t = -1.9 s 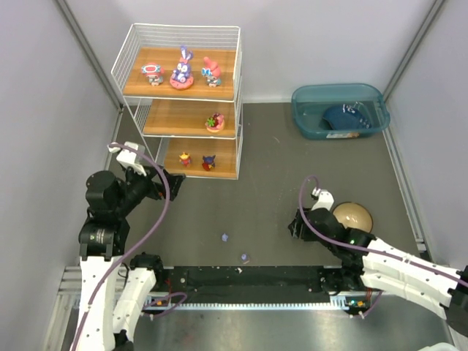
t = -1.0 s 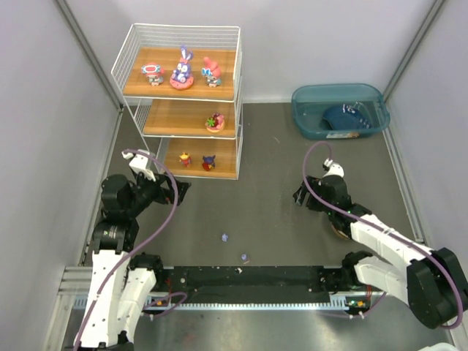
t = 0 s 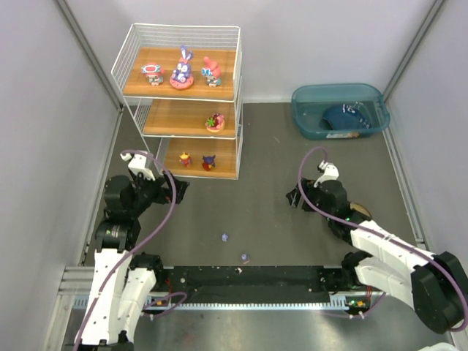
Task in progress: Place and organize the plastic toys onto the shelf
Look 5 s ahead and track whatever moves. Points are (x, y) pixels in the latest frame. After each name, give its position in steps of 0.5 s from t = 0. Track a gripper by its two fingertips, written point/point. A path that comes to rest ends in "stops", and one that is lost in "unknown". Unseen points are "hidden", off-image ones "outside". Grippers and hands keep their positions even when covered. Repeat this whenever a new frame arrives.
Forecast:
robot's left gripper: (166, 179)/(188, 182) (170, 187)/(192, 188) (180, 187)/(201, 190) (188, 190)/(209, 193) (192, 190)/(212, 193) (197, 193)/(217, 198) (202, 201)/(221, 207) (203, 201)/(222, 207) (212, 225)/(234, 229) (239, 251)/(267, 250) (236, 258)/(257, 260)
robot's right gripper: (287, 195)/(305, 196) (271, 210)/(289, 207) (257, 225)/(273, 218) (250, 235)/(265, 225) (252, 240)/(266, 229) (251, 249)/(263, 236) (248, 252)/(258, 239) (246, 250)/(258, 239) (259, 234)/(274, 227) (289, 212)/(304, 211) (307, 205)/(321, 206)

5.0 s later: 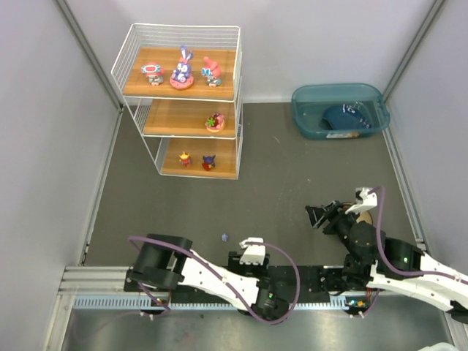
robot's left gripper: (236, 259)/(255, 260) (233, 258)/(254, 258) (234, 254)/(252, 253) (238, 257)/(251, 256) (242, 258)/(250, 258) (234, 249)/(243, 248) (240, 240)/(247, 241) (261, 241)/(267, 245) (260, 238)/(274, 252) (266, 238)/(285, 246) (256, 245)/(273, 248)

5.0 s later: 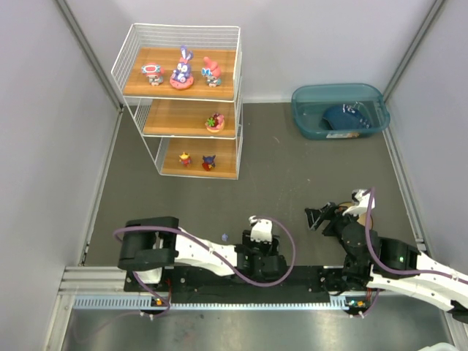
robot's left gripper: (257, 245)/(274, 248) (256, 248)/(269, 249) (254, 252)/(268, 253) (247, 252)/(260, 252) (245, 251)/(258, 250) (249, 252)/(263, 254) (253, 249)/(272, 253) (252, 248)/(267, 254) (257, 249)/(268, 254) (259, 247)/(267, 251) (260, 248)/(266, 250)

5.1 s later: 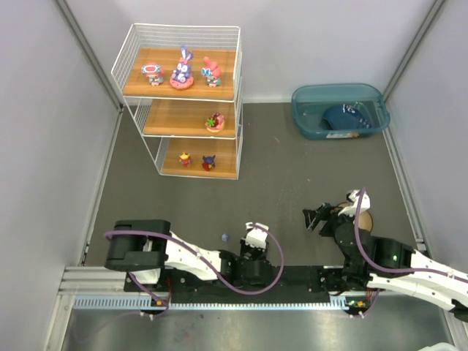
small purple toy with pink base: hidden hidden (237, 215) (226, 203) (214, 188) (200, 160) (193, 140) (191, 128) (190, 123) stops
robot's left gripper: (260, 248)/(266, 250) (252, 235)/(258, 237) (234, 215)/(240, 218) (222, 202)/(228, 204) (210, 190)/(216, 192) (196, 162)/(202, 164) (188, 139)/(195, 141) (186, 127)/(192, 128) (186, 123)/(193, 125) stops
robot's right gripper: (305, 209)/(325, 210) (302, 210)/(324, 211) (296, 206)/(320, 206) (293, 200)/(317, 201) stops

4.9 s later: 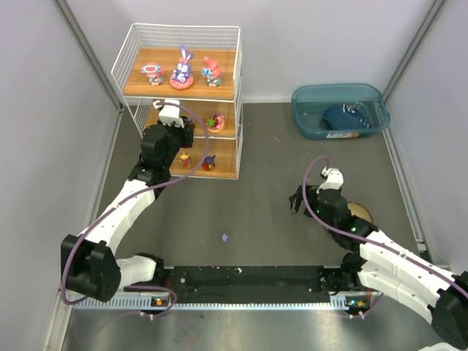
robot's left gripper: (186, 123)/(192, 124) (184, 122)/(196, 124) (177, 120)/(197, 123) (163, 129)/(187, 133) (181, 177)/(201, 180) (195, 195)/(215, 198) (201, 201)/(221, 204) (204, 207)/(222, 211) (210, 215)/(227, 221) (211, 221)/(228, 226) (215, 229)/(232, 228)

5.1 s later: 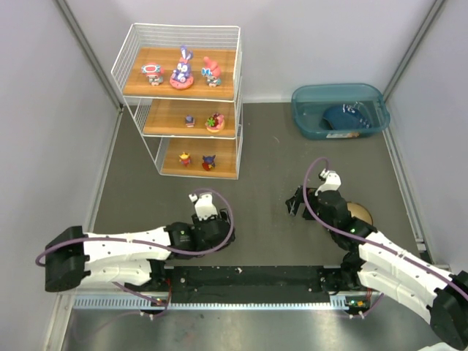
robot's left gripper: (217, 231)/(233, 228) (217, 238)/(230, 233) (219, 240)/(230, 234) (222, 239)/(233, 232) (222, 238)/(232, 231) (221, 234)/(231, 226) (221, 231)/(232, 223) (210, 228)/(230, 225) (217, 230)/(238, 231) (219, 236)/(236, 236) (220, 236)/(232, 235)

